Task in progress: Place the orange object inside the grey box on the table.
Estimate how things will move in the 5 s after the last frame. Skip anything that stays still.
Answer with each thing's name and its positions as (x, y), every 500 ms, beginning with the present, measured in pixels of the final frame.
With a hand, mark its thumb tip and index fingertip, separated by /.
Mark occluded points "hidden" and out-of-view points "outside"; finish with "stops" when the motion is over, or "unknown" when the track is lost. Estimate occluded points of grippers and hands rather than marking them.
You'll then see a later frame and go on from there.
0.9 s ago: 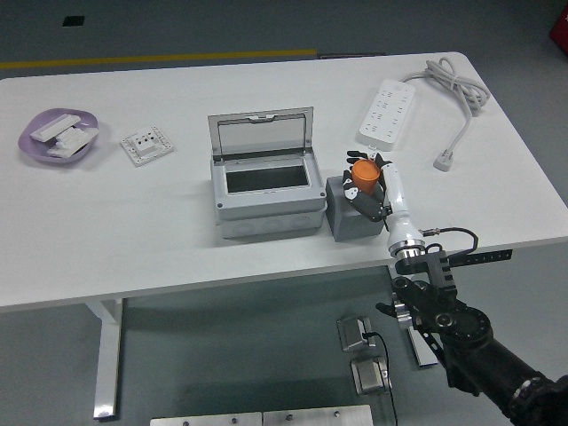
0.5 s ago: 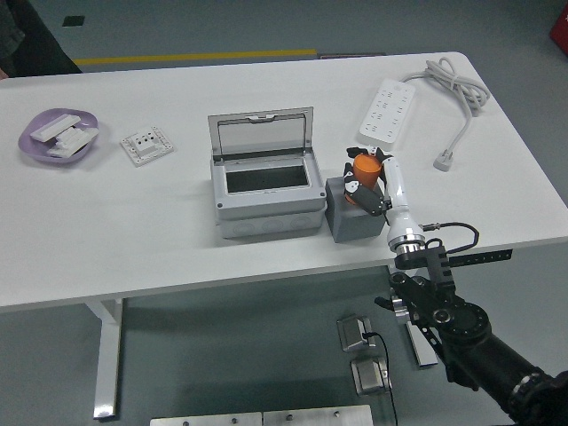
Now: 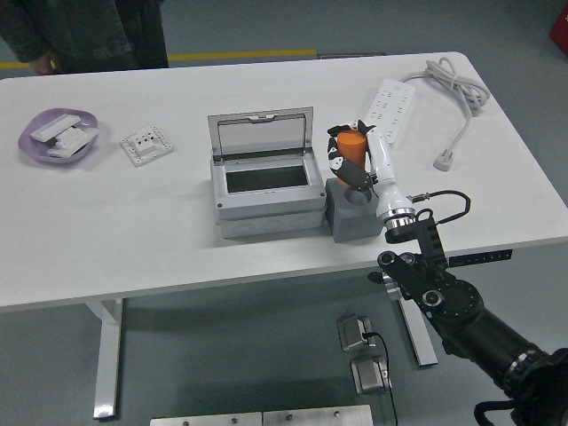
orange cylinder: (351, 157) (313, 143) (284, 152) (283, 165) (284, 165) (289, 174) (274, 182) (264, 181) hidden hidden hidden
white and black robot hand: (332, 140)/(328, 131) (289, 135)/(283, 127) (267, 162)/(256, 146) (267, 178)/(254, 162) (264, 178)/(244, 139) (253, 183)/(237, 116) (215, 171)/(205, 99) (228, 145)/(224, 73) (253, 138)/(261, 71) (239, 157)/(248, 89) (229, 180)/(233, 111)
human hand on the left: (60, 73)/(50, 80) (106, 71)/(91, 75) (165, 32)/(162, 36) (166, 44)/(159, 49) (161, 49)/(152, 53) (158, 47)/(150, 52) (161, 43)/(153, 48) (168, 33)/(165, 38) (166, 40)/(160, 44) stops
human hand on the right: outside (240, 74)/(249, 84) (253, 122)/(258, 136) (254, 116)/(259, 140) (254, 111)/(259, 138) (262, 111)/(269, 140) (301, 114)/(308, 131) (308, 152)/(307, 171) (275, 120)/(277, 134) (256, 119)/(266, 140) (253, 113)/(262, 131)

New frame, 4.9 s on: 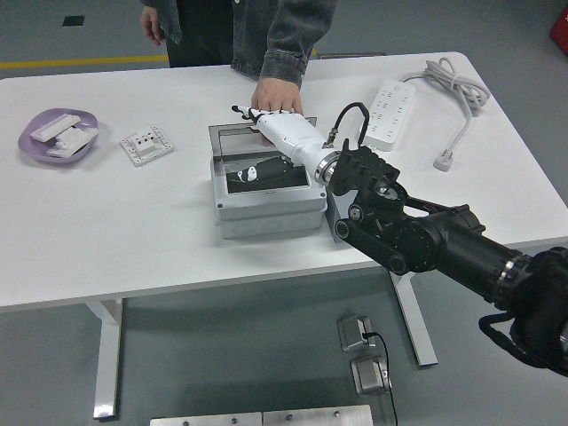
transparent hinged lid of grey box: (263, 138) (264, 146) (265, 154) (266, 169) stops
white and black robot hand: (227, 177)/(233, 107) (234, 196)/(234, 126) (239, 208)/(239, 137) (249, 200)/(252, 132) (290, 154)/(309, 83) (391, 103)/(444, 40) (465, 106)/(518, 58) (507, 100)/(558, 62) (516, 98)/(566, 60) stops
human hand on the right: (253, 112)/(262, 130) (254, 116)/(264, 133) (255, 117)/(264, 140) (226, 116)/(240, 129) outside outside outside outside outside outside outside

